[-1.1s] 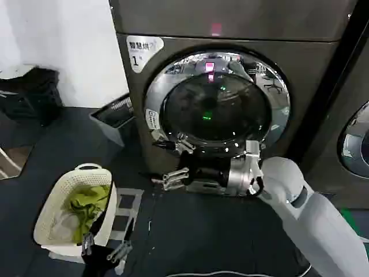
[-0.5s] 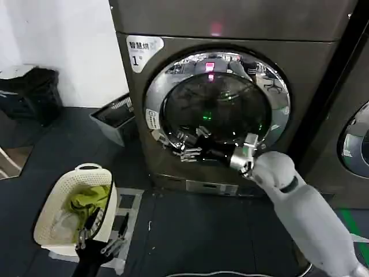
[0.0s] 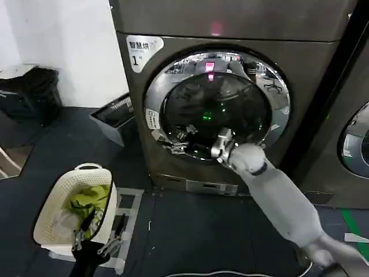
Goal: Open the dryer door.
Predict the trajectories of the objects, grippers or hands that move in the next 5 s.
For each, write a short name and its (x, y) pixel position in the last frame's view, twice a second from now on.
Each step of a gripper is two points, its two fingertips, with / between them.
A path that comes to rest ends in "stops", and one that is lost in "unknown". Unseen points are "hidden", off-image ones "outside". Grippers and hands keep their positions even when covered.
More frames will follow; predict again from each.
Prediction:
round chrome-rimmed dryer door: (217, 106) (217, 106) (216, 108) (215, 117) (217, 131) (228, 148) (236, 155) (250, 166) (276, 171) (308, 171) (340, 171)
left gripper: (95, 208)/(125, 214) (97, 208)/(126, 213) (95, 205)/(123, 210) (82, 195)/(107, 200) (92, 177)/(112, 183) (121, 157)/(138, 167) (167, 150)/(179, 167) (205, 161)/(214, 186) (237, 166)/(245, 193) (266, 160)/(277, 187) (296, 154)/(310, 181)
right gripper: (168, 127)/(156, 142) (161, 124)/(150, 137) (157, 126)/(145, 142) (157, 147)/(148, 168) (171, 169)/(167, 196) (202, 189)/(207, 222) outside outside outside outside outside

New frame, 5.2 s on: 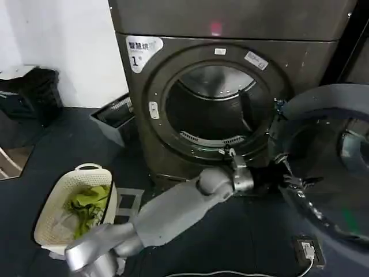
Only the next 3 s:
round chrome-rimmed dryer door: (353, 171) (353, 167) (353, 163) stops
left gripper: (308, 151)/(323, 178) (248, 147)/(263, 169) (187, 143)/(203, 160) (138, 149)/(152, 164) (106, 170)/(115, 189) (75, 191)/(77, 213) (56, 203)/(55, 228)

